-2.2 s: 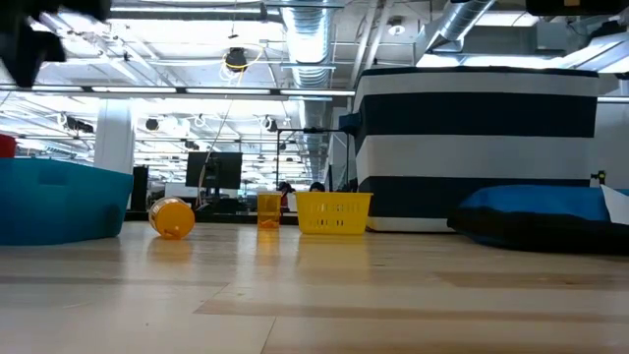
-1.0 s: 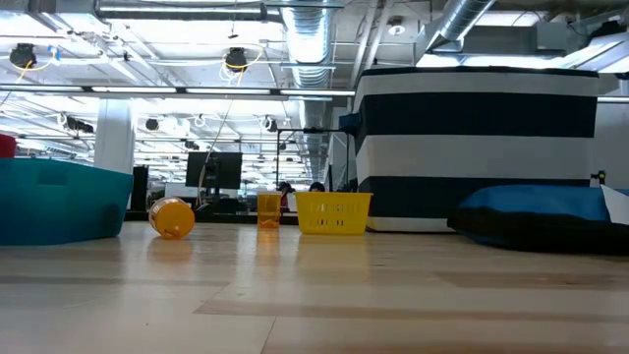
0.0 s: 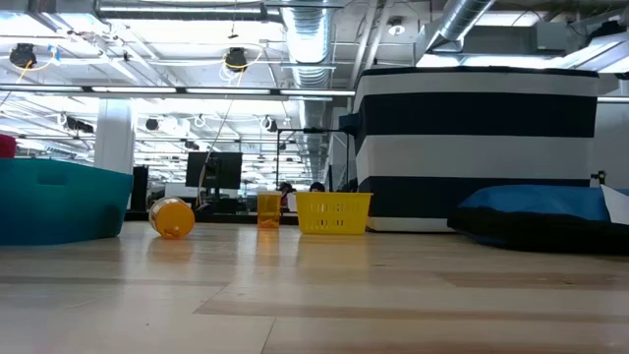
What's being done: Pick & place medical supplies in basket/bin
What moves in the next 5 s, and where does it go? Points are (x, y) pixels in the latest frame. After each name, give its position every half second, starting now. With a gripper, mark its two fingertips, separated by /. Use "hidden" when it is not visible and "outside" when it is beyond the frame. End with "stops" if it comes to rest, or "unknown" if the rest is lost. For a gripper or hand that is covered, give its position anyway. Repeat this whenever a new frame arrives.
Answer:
orange pill bottle with white cap: hidden hidden hidden hidden hidden (137, 103) (230, 119) (305, 146) (315, 175) (319, 189) (321, 200)
robot's left gripper: outside outside outside outside outside (106, 77)/(56, 53) (255, 91)/(247, 86) (309, 131)/(306, 133) (312, 156)/(310, 158) (315, 177)/(313, 180) (316, 179)/(314, 182)
robot's right gripper: outside outside outside outside outside outside outside outside outside outside/(536, 16) outside/(537, 17)

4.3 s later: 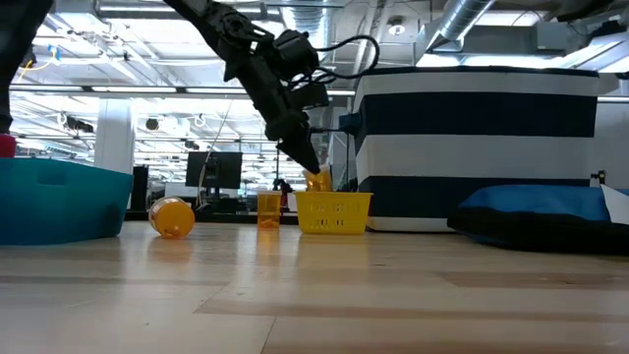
orange pill bottle with white cap: (318, 185) (320, 196) (322, 206) stops
translucent orange pill bottle: (268, 209) (268, 209) (268, 209) (268, 209) (268, 209) (268, 209) (268, 209) (270, 205) (294, 153) (313, 156) (321, 174)
robot's left gripper: (316, 169)/(315, 172) (315, 180)/(313, 183) (315, 166)/(313, 168) (274, 160)/(275, 157) (272, 174)/(266, 176) (275, 192)/(271, 194) (272, 195)/(270, 195) (271, 195)/(270, 196) (288, 143)/(286, 140) (326, 131)/(325, 128) (313, 169)/(312, 170)
robot's right gripper: outside/(541, 10) outside/(537, 17) outside/(537, 17) outside/(525, 30) outside/(524, 28) outside/(533, 21) outside/(535, 24) outside/(535, 24) outside/(540, 21) outside/(556, 15) outside/(572, 1)

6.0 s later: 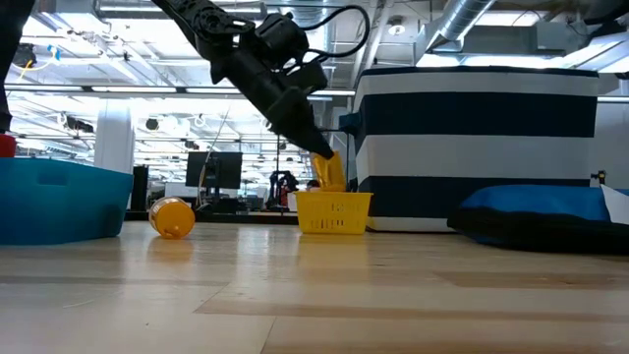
orange pill bottle with white cap: (172, 217) (172, 217) (172, 217) (172, 217) (172, 217) (172, 217) (176, 218) (173, 218) (206, 194) (282, 150) (349, 116)
robot's left gripper: (328, 157)/(328, 156) (333, 168)/(333, 168) (337, 164)/(338, 163) (314, 156)/(313, 153) (182, 141)/(135, 133) (192, 202)/(143, 205) (201, 221)/(155, 227) (196, 222)/(162, 227) (215, 208)/(188, 214) (318, 98)/(316, 97) (361, 103)/(369, 89)
robot's right gripper: outside/(572, 12) outside/(557, 15) outside/(549, 20) outside/(550, 17) outside/(545, 17) outside/(545, 15) outside/(567, 7) outside/(570, 5) outside/(569, 4) outside/(568, 6) outside/(573, 12)

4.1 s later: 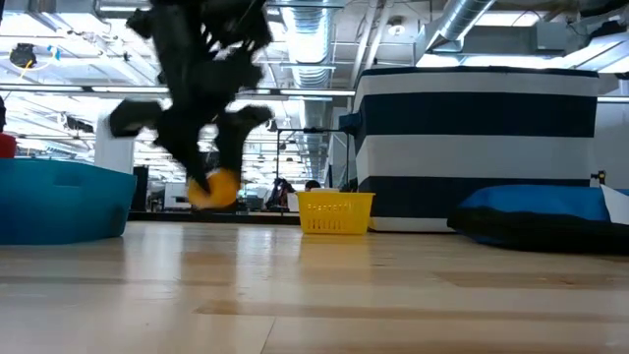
orange pill bottle with white cap: (212, 189) (299, 141) (348, 121) (340, 143) hidden hidden hidden hidden hidden hidden hidden
robot's left gripper: (231, 190)/(205, 196) (330, 94)/(333, 89) (359, 111)/(368, 97) (342, 130)/(352, 116) (343, 146)/(353, 130) (341, 144)/(353, 124) (294, 93)/(289, 77) (212, 51)/(207, 42) (173, 69)/(169, 65) (155, 66)/(155, 65) (147, 60)/(146, 60)
robot's right gripper: outside/(569, 3) outside/(568, 7) outside/(581, 10) outside/(583, 22) outside/(577, 30) outside/(572, 32) outside/(613, 18) outside/(617, 8) outside outside outside

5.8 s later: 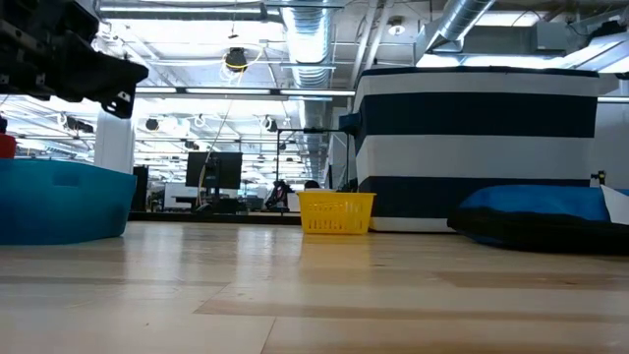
patterned hospital gown: (617, 206) (617, 206) (617, 206) (617, 206) (591, 185) (474, 151) (377, 103) (374, 41) (406, 36) (455, 61) (505, 85)
robot's left gripper: (146, 75)/(145, 75) (148, 93)/(148, 93) (148, 105)/(148, 105) stops
robot's right gripper: outside outside outside outside outside (605, 97)/(607, 104) outside outside outside (424, 25)/(426, 25) (432, 70)/(434, 70)

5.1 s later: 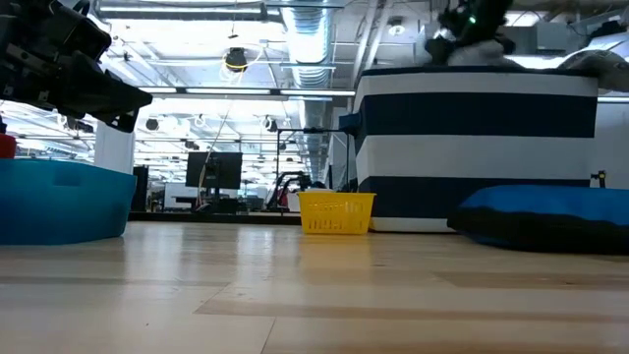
patterned hospital gown: (511, 88) (494, 73) (477, 57) (470, 35) (458, 47) (473, 57) (477, 71) hidden hidden hidden hidden
robot's right gripper: (447, 79)/(449, 79) (411, 83)/(413, 84) (401, 46)/(403, 48) outside outside outside (439, 68)/(441, 69) (427, 130)/(430, 130) (433, 161)/(435, 161) (432, 163)/(443, 164) (432, 113)/(454, 121)

